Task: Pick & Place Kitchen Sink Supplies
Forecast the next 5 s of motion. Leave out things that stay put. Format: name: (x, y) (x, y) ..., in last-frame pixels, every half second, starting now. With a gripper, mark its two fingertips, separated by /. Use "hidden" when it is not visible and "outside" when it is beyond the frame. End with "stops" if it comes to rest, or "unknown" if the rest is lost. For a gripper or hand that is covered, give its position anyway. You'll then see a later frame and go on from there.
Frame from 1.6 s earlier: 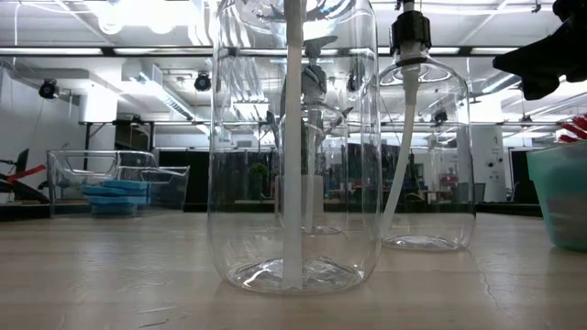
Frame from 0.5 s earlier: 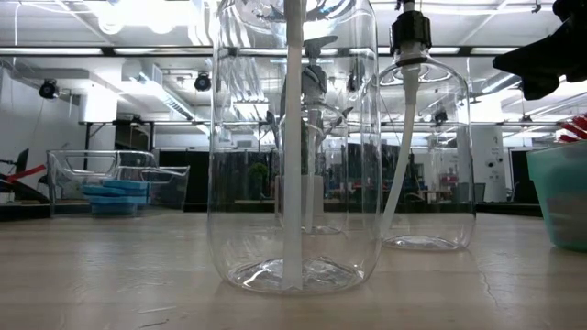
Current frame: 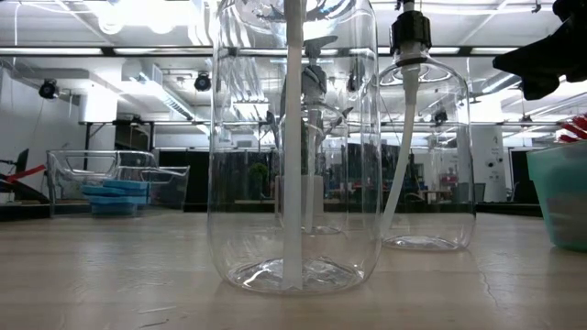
clear pump bottle: (423, 133) (423, 133) (423, 133) (423, 133) (423, 133) (423, 133) (423, 133) (423, 133) (422, 133) (402, 122) (366, 44)
robot's right gripper: (493, 64)/(493, 64) (493, 64)/(493, 64) (493, 64)/(493, 64) (493, 64)/(493, 64) (488, 42)/(488, 42) outside/(500, 6) outside/(462, 31) outside/(414, 44) (396, 37)/(389, 66) (387, 43)/(385, 56) outside

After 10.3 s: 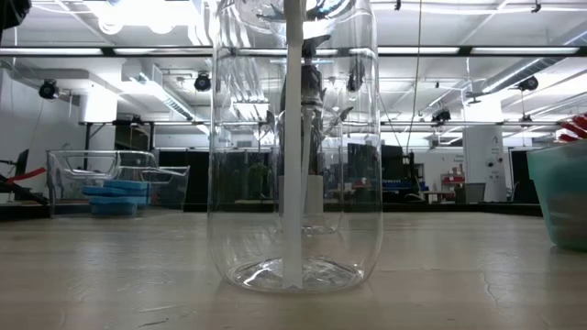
clear pump bottle: (294, 124) (294, 124) (294, 124) (293, 122) (270, 94) (211, 24) (216, 44) (219, 87) (217, 112) (215, 116) (214, 117)
robot's right gripper: outside outside outside outside/(266, 0) outside outside outside outside/(215, 2) outside/(210, 19) outside/(218, 19) outside/(277, 55)

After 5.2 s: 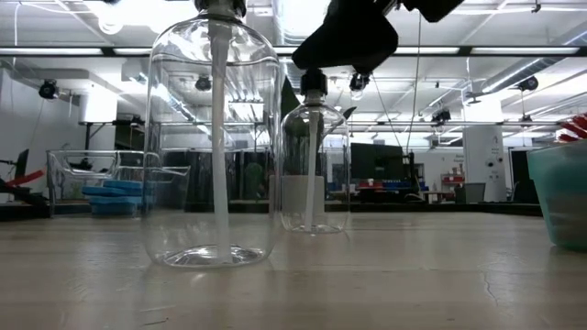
clear pump bottle: (214, 117) (214, 117) (214, 117) (220, 112) (218, 35) hidden hidden hidden hidden hidden hidden
robot's left gripper: outside (229, 20)/outside (242, 11)/outside (243, 14)/outside outside outside outside outside outside outside outside
robot's right gripper: outside/(295, 60) outside/(303, 58) outside/(304, 59) outside/(305, 60) (339, 8)/(308, 70) (335, 37)/(310, 85) (305, 62)/(302, 89) (284, 45)/(291, 77) (273, 30)/(283, 66) (269, 26)/(278, 60) (263, 25)/(273, 58)

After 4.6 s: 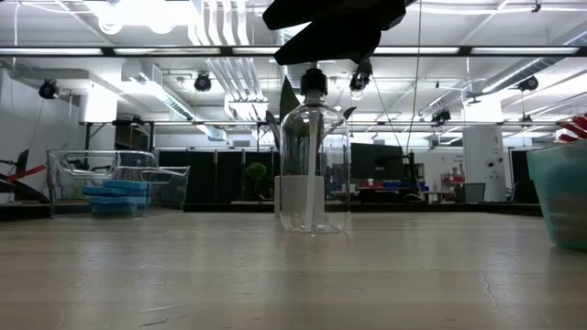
clear pump bottle: (315, 144) (314, 144) (313, 144) (312, 144) (313, 145) (319, 147) (319, 147) (319, 147) (319, 147) (315, 139) (291, 103)
robot's left gripper: outside outside outside outside outside outside outside outside (307, 36)/(309, 12) (326, 61)/(328, 38) (328, 62)/(329, 49)
robot's right gripper: (268, 27)/(277, 60) (263, 25)/(273, 58) (263, 25)/(273, 58) (256, 24)/(267, 53) (257, 32)/(268, 56) (317, 19)/(318, 57) outside/(355, 24) (407, 6)/(387, 49) (415, 29)/(396, 66) (428, 26)/(405, 65) (426, 24)/(404, 64)

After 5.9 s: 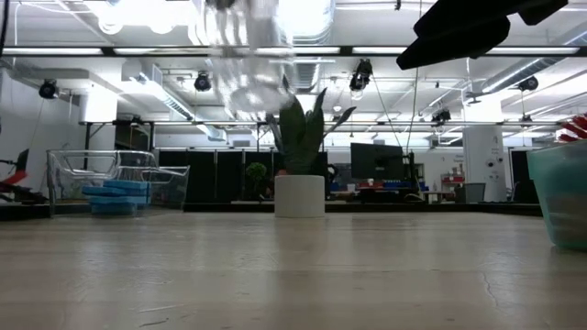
robot's right gripper: (414, 37)/(399, 65) (397, 42)/(391, 63) (375, 57)/(378, 73) (373, 60)/(376, 75) (371, 60)/(375, 75) (372, 60)/(375, 75) (371, 61)/(375, 75) (350, 45)/(362, 59) (329, 59)/(341, 71) (337, 60)/(337, 60) (406, 50)/(406, 50)

